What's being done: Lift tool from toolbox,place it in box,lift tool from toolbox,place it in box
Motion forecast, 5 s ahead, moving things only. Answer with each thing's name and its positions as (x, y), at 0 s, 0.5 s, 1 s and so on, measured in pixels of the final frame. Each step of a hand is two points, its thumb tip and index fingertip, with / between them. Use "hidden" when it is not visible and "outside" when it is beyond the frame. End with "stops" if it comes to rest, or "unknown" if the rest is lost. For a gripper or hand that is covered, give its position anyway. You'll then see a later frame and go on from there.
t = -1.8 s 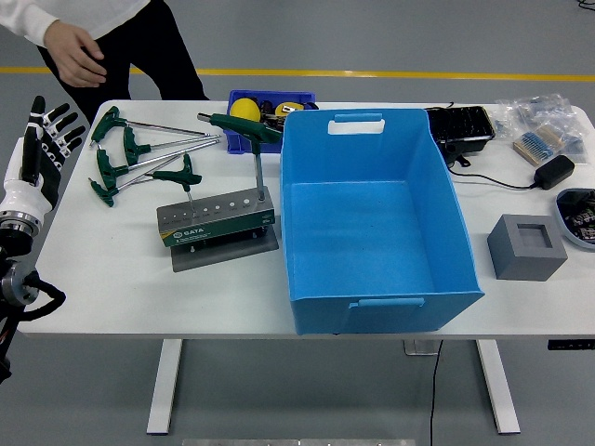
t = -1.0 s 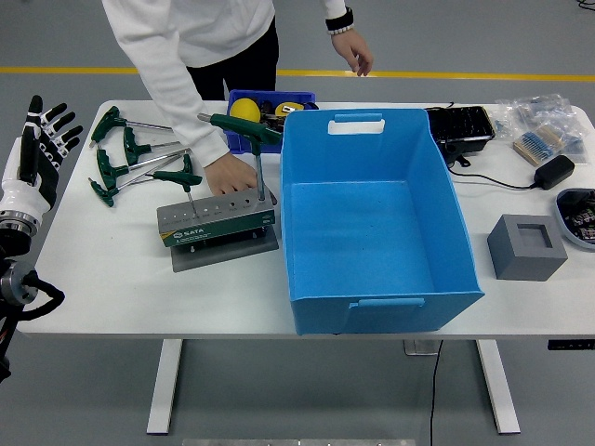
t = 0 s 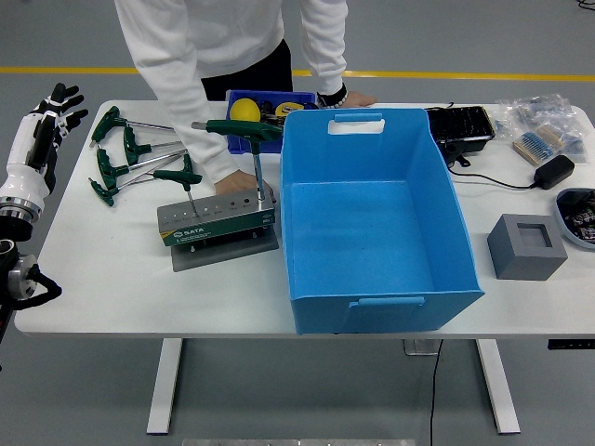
large green T-handle hex key: (248, 146) (248, 146) (248, 146) (248, 146) (248, 146) (248, 146) (248, 146) (248, 148) (250, 148) (255, 138) (256, 126)
small green T-handle hex key: (184, 190) (184, 190) (184, 190) (184, 190) (184, 190) (184, 190) (184, 190) (184, 190) (186, 190) (194, 189) (200, 185)
grey and green metal tool rack: (218, 229) (218, 229) (218, 229) (218, 229) (218, 229) (218, 229) (218, 229) (218, 229) (220, 228) (227, 225) (231, 222)
white and black robot hand: (60, 85)/(77, 89) (181, 123)/(176, 80) (277, 155)/(254, 77) (274, 165)/(250, 101) (280, 161)/(253, 116) (278, 157)/(240, 122) (275, 153)/(230, 127) (277, 149)/(230, 128) (279, 149)/(231, 128) (282, 136)/(234, 113) (277, 117)/(234, 97)

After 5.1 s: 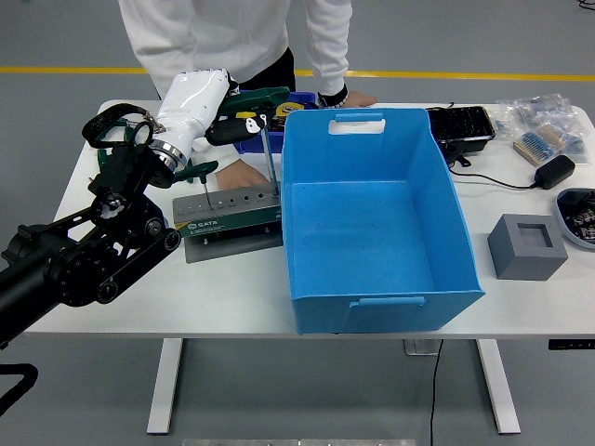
large green T-handle hex key: (257, 124) (262, 108) (258, 81) (264, 33) (347, 115) (390, 201) (397, 236) (413, 233) (351, 232) stops
small green T-handle hex key: (201, 184) (199, 182) (192, 180) (192, 180) (190, 182) (187, 186) (186, 186) (187, 187) (187, 186) stops
white and black robot hand: (275, 113)/(233, 94) (277, 98)/(238, 75) (272, 71)/(232, 43) (282, 13)/(232, 0) (365, 105)/(326, 72) (411, 196)/(383, 157) (407, 226)/(389, 196) (397, 209)/(393, 183) (347, 172)/(339, 146) (259, 168)/(248, 138) (235, 189)/(223, 148)
human hand on the left: (275, 190)/(256, 198) (272, 189)/(254, 196) (265, 188)/(245, 194) (236, 183)/(220, 190) (221, 187)/(204, 195) (210, 187)/(190, 199) stops

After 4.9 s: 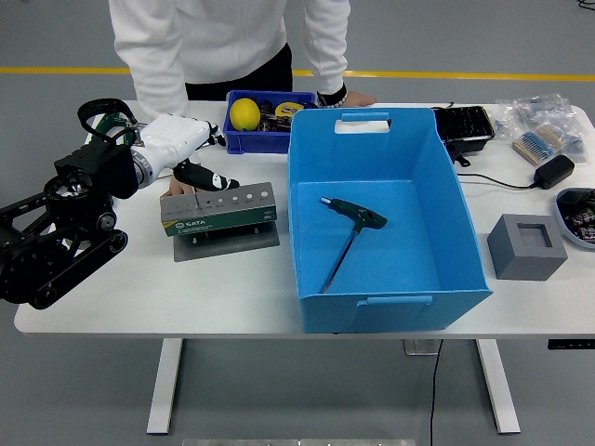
white and black robot hand: (238, 184)/(224, 144) (224, 210)/(217, 162) (219, 219)/(208, 177) (216, 223)/(203, 185) (215, 223)/(197, 189) (212, 226)/(193, 194) (215, 226)/(192, 197) (213, 224)/(188, 197) (214, 222)/(187, 197) (209, 215)/(189, 192) (208, 202)/(193, 183)
human hand on the left: (212, 190)/(191, 199) (214, 190)/(192, 199) (215, 190)/(193, 199) (215, 190)/(193, 199) (217, 190)/(195, 199) (213, 192)/(191, 201) (213, 192)/(190, 202) (212, 193)/(190, 202) (211, 193)/(190, 202) (152, 112)/(133, 121) (120, 43)/(106, 51)
human hand on the right: (340, 111)/(376, 100) (340, 111)/(376, 100) (340, 111)/(376, 100) (340, 111)/(376, 100) (340, 111)/(376, 100) (340, 111)/(376, 100) (340, 111)/(376, 100) (340, 111)/(376, 100) (340, 111)/(376, 100) (343, 107)/(374, 103) (336, 83)/(356, 84)

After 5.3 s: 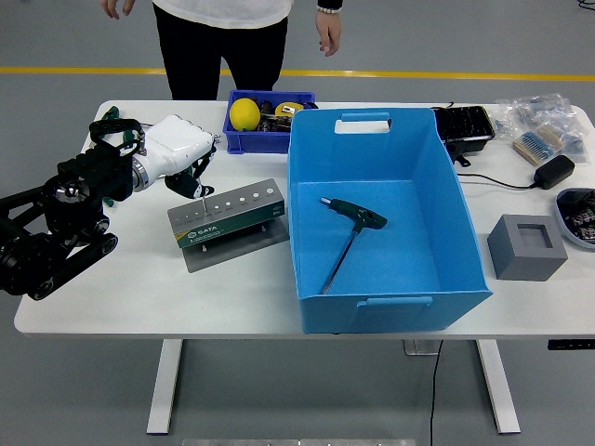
small green T-handle hex key: (197, 177) (198, 163) (203, 146) (211, 128) (254, 107) (317, 136) (346, 171) (348, 196) (369, 239) (372, 263) (373, 261)
white and black robot hand: (213, 190)/(197, 174) (221, 170)/(198, 156) (235, 149)/(205, 134) (248, 129)/(212, 115) (292, 101)/(248, 90) (359, 124)/(309, 116) (386, 157)/(338, 151) (384, 183)/(339, 175) (387, 215)/(369, 201) (366, 198)/(359, 178) (273, 154)/(280, 134)
human hand on the left: (126, 13)/(116, 18) (119, 31)/(112, 39) (110, 9)/(104, 21) (51, 1)/(44, 6) outside outside outside outside outside outside outside
human hand on the right: (323, 49)/(328, 55) (317, 23)/(324, 30) (304, 35)/(310, 39) (193, 33)/(200, 38) (51, 36)/(61, 39) outside outside outside outside outside outside

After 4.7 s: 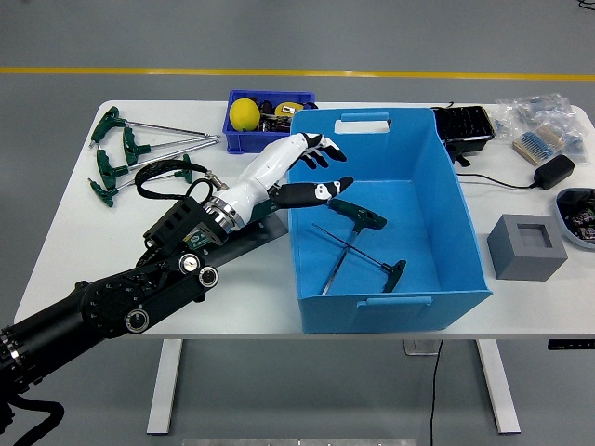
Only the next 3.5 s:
white and black robot hand: (352, 179)/(345, 159) (219, 138)/(236, 117) (138, 162)/(149, 136) (192, 230)/(180, 183) (208, 246)/(191, 190) (204, 248)/(187, 200) (203, 245)/(183, 208) (200, 246)/(176, 212)

